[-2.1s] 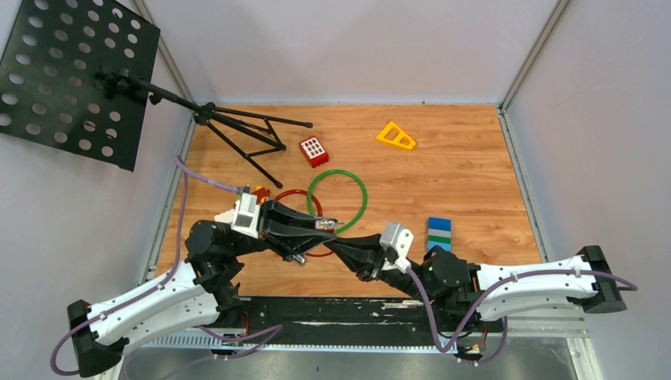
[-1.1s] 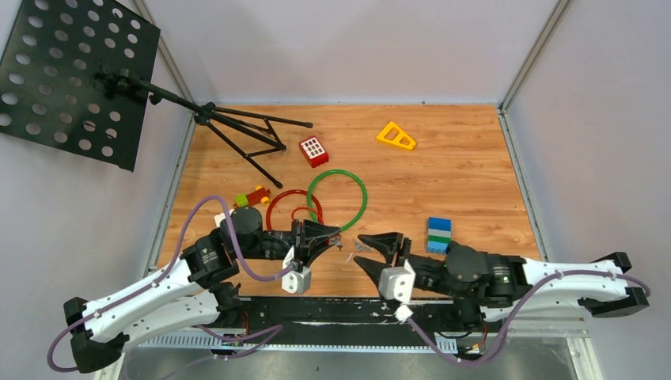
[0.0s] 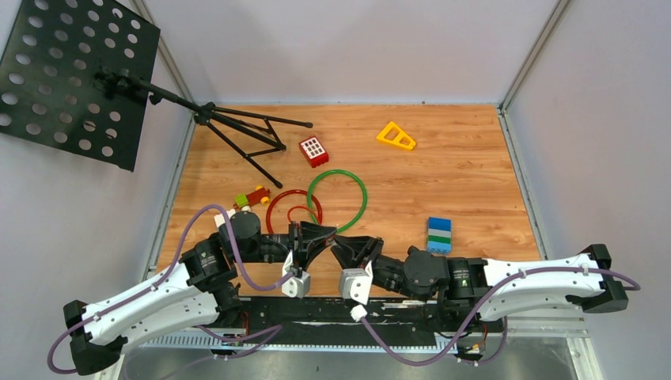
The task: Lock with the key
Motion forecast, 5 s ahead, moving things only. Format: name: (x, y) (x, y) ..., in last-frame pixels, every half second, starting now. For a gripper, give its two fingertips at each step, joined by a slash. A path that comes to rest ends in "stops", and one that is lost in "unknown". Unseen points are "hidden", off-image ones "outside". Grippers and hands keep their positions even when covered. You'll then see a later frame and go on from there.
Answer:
robot's right gripper: (332, 247)/(333, 238) (332, 245)/(332, 241) (332, 244)/(332, 242) (331, 244)/(332, 242) (336, 250)/(336, 249) (340, 249)/(341, 247) (362, 243)/(362, 242) (337, 252)/(341, 240) (329, 246)/(332, 238) stops

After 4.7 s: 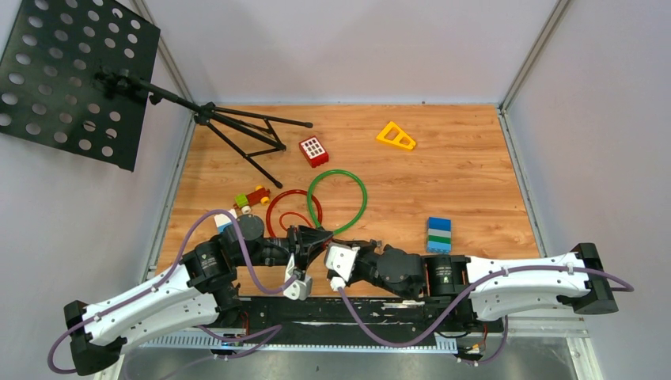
robot's right gripper: (330, 247)/(332, 240) (331, 244)/(332, 241) (332, 252)/(333, 249) (334, 246)/(335, 243) (337, 251)/(338, 249) (337, 253)/(338, 250) (338, 250)/(338, 247) (340, 257)/(341, 254) (349, 252)/(350, 250) (352, 252)/(354, 246) (329, 264)/(332, 251)

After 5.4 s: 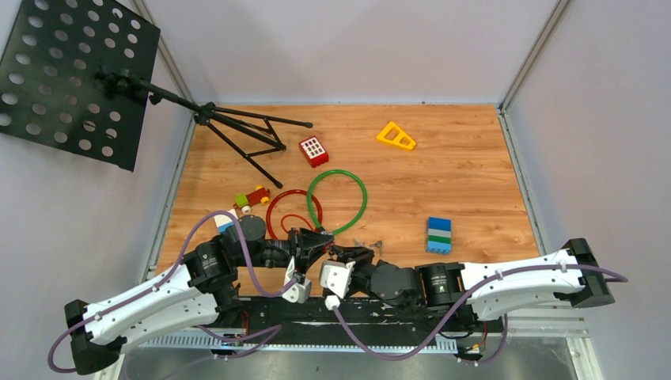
robot's right gripper: (329, 258)/(332, 247) (332, 246)/(333, 241) (334, 244)/(335, 242) (347, 243)/(348, 241) (366, 238)/(368, 232) (330, 260)/(332, 250) (330, 252)/(331, 246) (330, 248)/(330, 246) (330, 246)/(331, 245) stops

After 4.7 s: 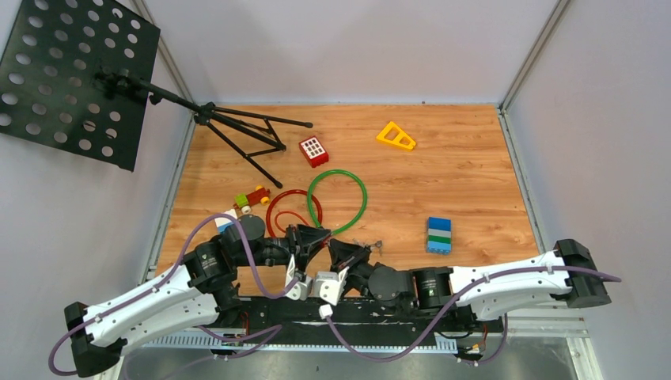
small red padlock with thin cable loop: (303, 229) (310, 230) (310, 233) (312, 235) (311, 236) (307, 234) (307, 234) (313, 234) (331, 237) (350, 240) (352, 240)
small silver key: hidden (333, 253) (335, 251) (337, 259) (339, 255) (347, 258) hidden hidden hidden (396, 211) (396, 211)
robot's left gripper: (330, 237)/(329, 241) (335, 238)/(334, 242) (335, 241)/(334, 245) (337, 244)/(336, 248) (336, 245)/(335, 249) (332, 243)/(331, 248) (332, 239)/(331, 244) (335, 228)/(335, 233) (359, 204)/(361, 208) (352, 193)/(375, 211) (302, 181)/(331, 194)
robot's right gripper: (331, 241)/(331, 240) (336, 245)/(336, 244) (336, 248)/(337, 247) (339, 252)/(340, 251) (339, 253)/(339, 252) (347, 254)/(348, 253) (377, 227)/(378, 226) (388, 225)/(419, 217) (391, 246)/(422, 247) (403, 245)/(429, 252) (401, 247)/(428, 253)

